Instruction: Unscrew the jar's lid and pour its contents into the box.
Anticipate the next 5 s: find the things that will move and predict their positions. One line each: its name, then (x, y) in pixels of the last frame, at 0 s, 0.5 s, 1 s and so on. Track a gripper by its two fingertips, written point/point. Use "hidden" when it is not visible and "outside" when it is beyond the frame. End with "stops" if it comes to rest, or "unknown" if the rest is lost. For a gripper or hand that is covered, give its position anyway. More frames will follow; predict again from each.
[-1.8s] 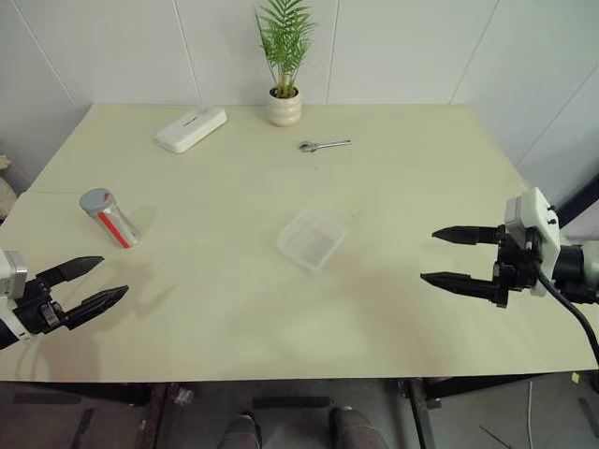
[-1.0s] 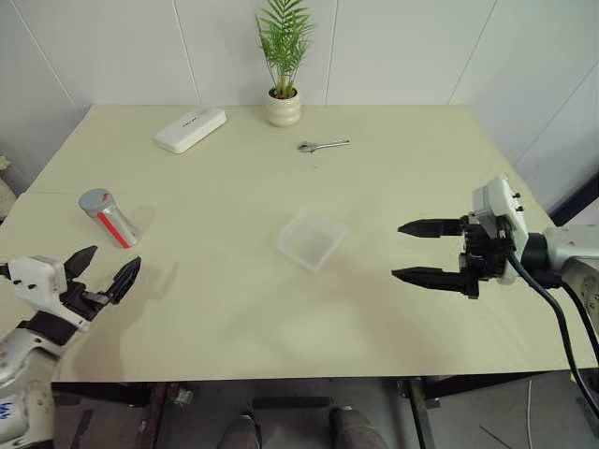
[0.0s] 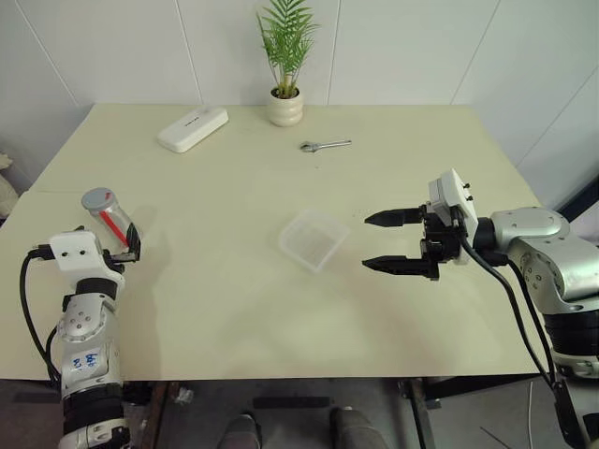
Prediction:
silver jar with red stripe: (112, 221) (117, 217) (119, 217) (119, 218) (137, 215) (218, 205) (277, 222) (285, 224) stops
grey lid with red arrow: (95, 200) (102, 198) (105, 197) (106, 198) (125, 194) (212, 180) (276, 195) (284, 199) stops
left gripper: (82, 225)/(132, 223) (84, 215)/(131, 211) (87, 209)/(131, 205) (91, 205)/(131, 203) (115, 197)/(149, 199) (213, 177)/(234, 197) (282, 193)/(288, 224) (289, 195)/(295, 229) stops
right gripper: (364, 221)/(361, 262) (364, 225)/(361, 266) (365, 227)/(362, 268) (367, 228)/(363, 269) (366, 223)/(360, 266) (346, 190)/(327, 235) (312, 162)/(273, 193) (302, 165)/(261, 195) (300, 167)/(257, 195) (297, 169)/(254, 197) (290, 174)/(261, 193)

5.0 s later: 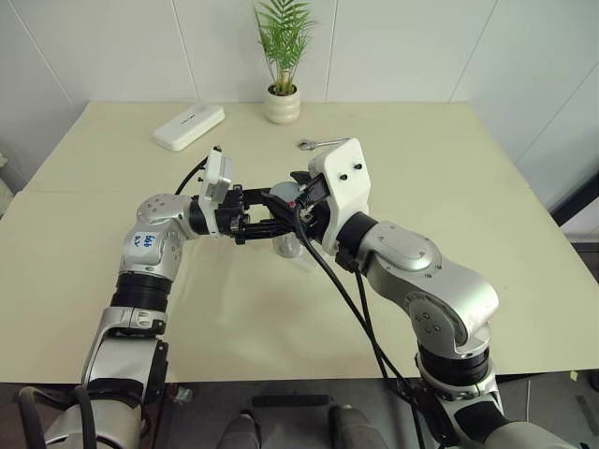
silver jar with red stripe: (287, 223) (285, 225) (287, 231) (289, 234) (289, 234) (289, 235) (290, 237) (288, 239) (286, 239) stops
grey lid with red arrow: (288, 197) (286, 199) (288, 206) (291, 209) (291, 209) (290, 209) (291, 212) (288, 213) (286, 214) stops
left gripper: (293, 194)/(299, 226) (289, 195)/(295, 230) (293, 202)/(297, 237) (297, 204)/(299, 240) (296, 204)/(299, 240) (296, 204)/(299, 240) (296, 207)/(299, 244) (295, 209)/(297, 246) (292, 209)/(294, 247) (290, 212)/(292, 250) (288, 213)/(291, 251)
right gripper: (290, 174)/(261, 193) (285, 175)/(258, 198) (281, 182)/(263, 212) (280, 186)/(265, 221) (276, 184)/(261, 228) (273, 182)/(257, 236) (253, 190)/(241, 252) (243, 187)/(229, 251) (246, 180)/(227, 240) (250, 180)/(229, 238) (256, 182)/(239, 236)

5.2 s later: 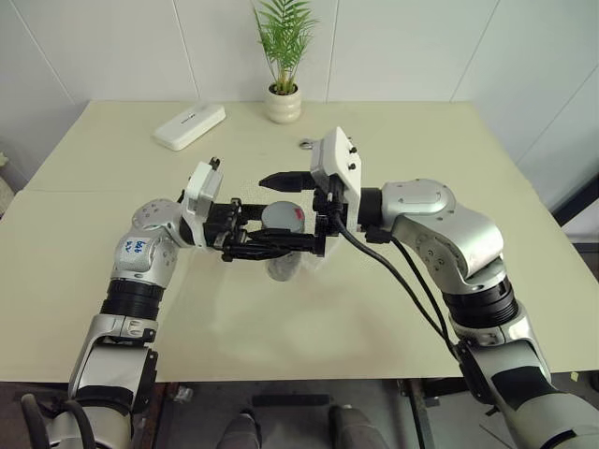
right gripper: (258, 182)/(245, 235) (285, 185)/(273, 237) (301, 201)/(292, 253) (280, 192)/(270, 242) (259, 182)/(248, 232) (249, 181)/(238, 230) (261, 183)/(250, 232) (280, 184)/(268, 233) (290, 188)/(278, 238) (300, 195)/(290, 245) (293, 187)/(281, 237)

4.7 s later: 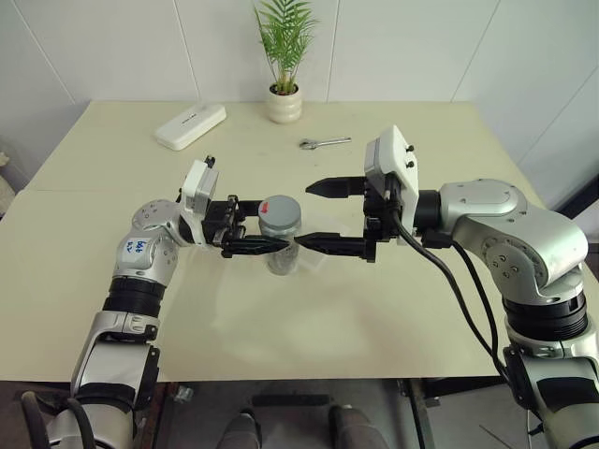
right gripper: (305, 190)/(294, 239) (285, 185)/(273, 235) (264, 181)/(252, 230) (276, 182)/(264, 230) (284, 185)/(272, 236) (282, 185)/(273, 239) (279, 183)/(269, 236) (276, 181)/(265, 232) (276, 181)/(265, 231) (280, 184)/(269, 232) (279, 189)/(272, 226)

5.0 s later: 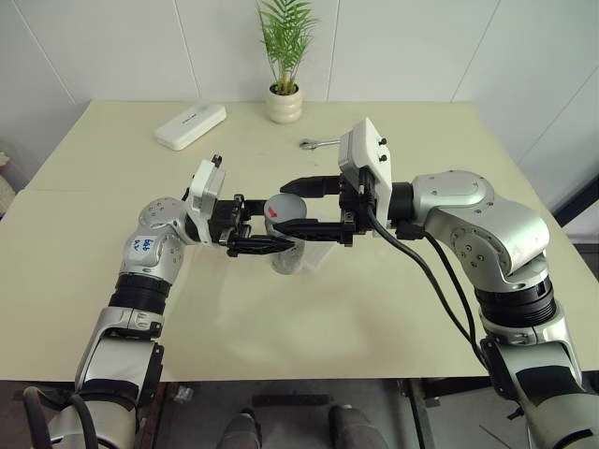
silver jar with red stripe: (285, 237) (285, 237) (285, 237) (285, 238) (283, 242) (262, 230) (239, 204) (247, 195) (271, 195) (303, 190) (327, 170)
grey lid with red arrow: (285, 210) (285, 210) (285, 210) (285, 206) (298, 184) (348, 201) (379, 254) (380, 268) (380, 268) (384, 269) (387, 270)
left gripper: (292, 208)/(295, 244) (292, 208)/(295, 244) (292, 208)/(295, 244) (292, 209)/(295, 245) (290, 213)/(292, 250) (268, 204)/(272, 237) (243, 179)/(252, 209) (250, 171)/(260, 201) (280, 173)/(282, 204) (317, 183)/(315, 203) (338, 181)/(346, 188)
right gripper: (279, 189)/(272, 226) (280, 190)/(273, 228) (280, 191)/(273, 228) (281, 188)/(274, 222) (295, 166)/(285, 199) (348, 186)/(334, 212) (382, 243)/(364, 260) (387, 253)/(366, 275) (396, 243)/(375, 281) (410, 235)/(391, 281) (414, 232)/(390, 275)

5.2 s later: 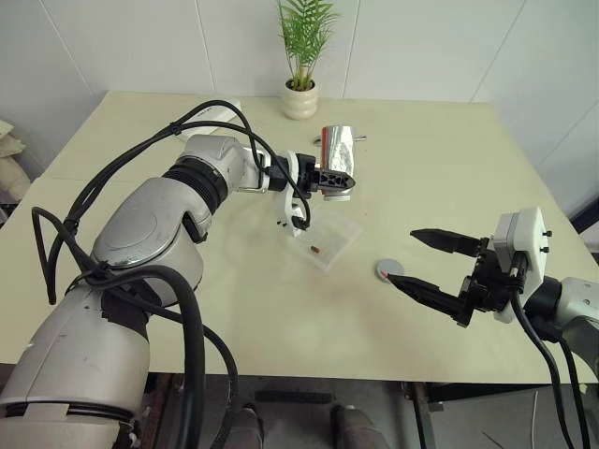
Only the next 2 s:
silver jar with red stripe: (337, 162) (310, 150) (266, 171) (252, 203) (243, 224)
left gripper: (349, 175)/(356, 182) (314, 147)/(332, 141) (261, 145)/(283, 166) (250, 179)/(272, 203) (237, 199)/(268, 228)

